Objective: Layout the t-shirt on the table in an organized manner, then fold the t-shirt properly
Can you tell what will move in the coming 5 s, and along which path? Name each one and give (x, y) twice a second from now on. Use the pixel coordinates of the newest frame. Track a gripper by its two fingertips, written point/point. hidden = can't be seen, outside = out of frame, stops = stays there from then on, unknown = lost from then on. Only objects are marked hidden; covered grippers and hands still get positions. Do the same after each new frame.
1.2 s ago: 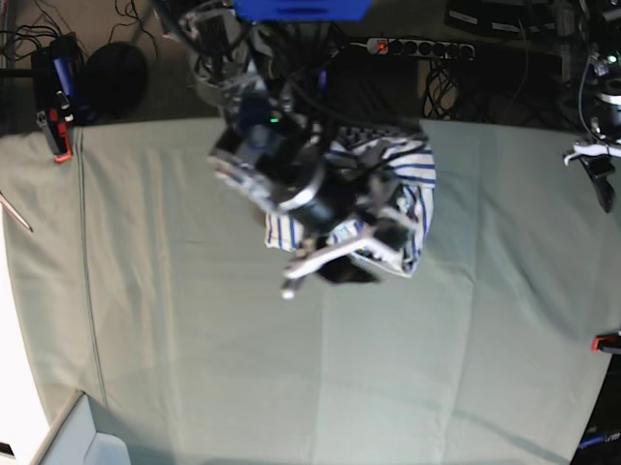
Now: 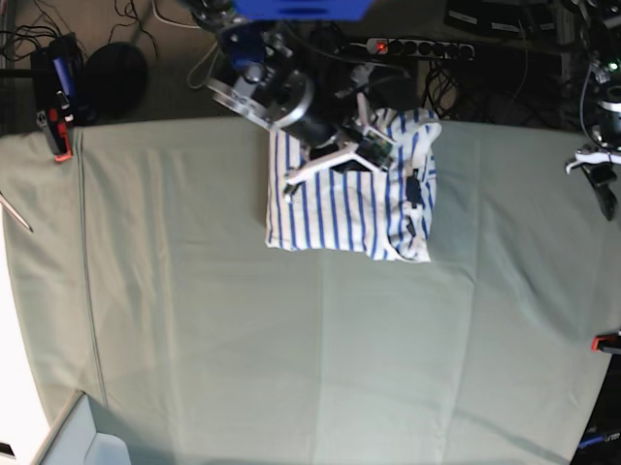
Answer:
blue and white striped t-shirt: (351, 184) (351, 184) (351, 184) (351, 184) (352, 185) (350, 188) (333, 215) (305, 249) (277, 251) (276, 259) (279, 262)
robot's left gripper: outside/(611, 211) outside/(608, 204) (537, 183)/(486, 195) (441, 194)/(384, 195) (424, 192)/(381, 201) (406, 192)/(397, 194) (381, 233)/(371, 231) (323, 290)/(314, 283) (266, 290)/(261, 279) (267, 306)/(252, 271) (254, 388)/(230, 347)
robot's right gripper: (389, 160)/(388, 162) (384, 125)/(382, 127) (399, 152)/(398, 155) (323, 180)/(321, 182) (315, 178)/(314, 180) (315, 178)/(314, 180) (284, 193)/(282, 195) (216, 208)/(214, 210) (195, 194)/(193, 196) stops

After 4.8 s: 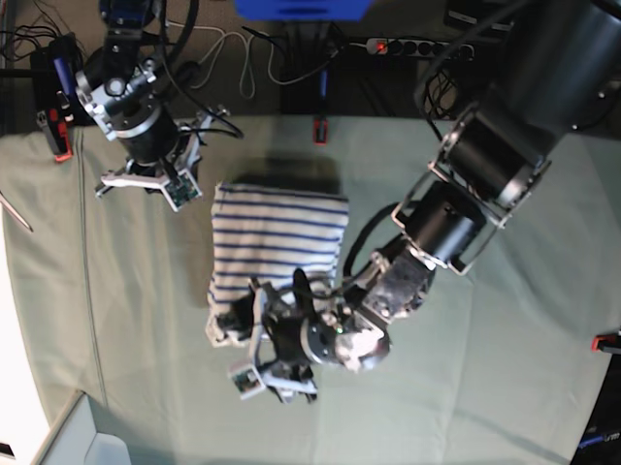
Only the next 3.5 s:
robot's left gripper: (253, 363)/(231, 322) (274, 350)/(250, 310) (493, 354)/(450, 342) (546, 203)/(508, 199) (542, 193)/(502, 189) (485, 103)/(484, 103) (417, 45)/(417, 45) (431, 60)/(431, 60)
robot's right gripper: (196, 194)/(193, 196) (199, 198)/(197, 199) (233, 252)/(230, 253) (280, 228)/(278, 230) (258, 187)/(256, 189) (229, 111)/(227, 112) (234, 53)/(232, 54) (189, 69)/(187, 69)

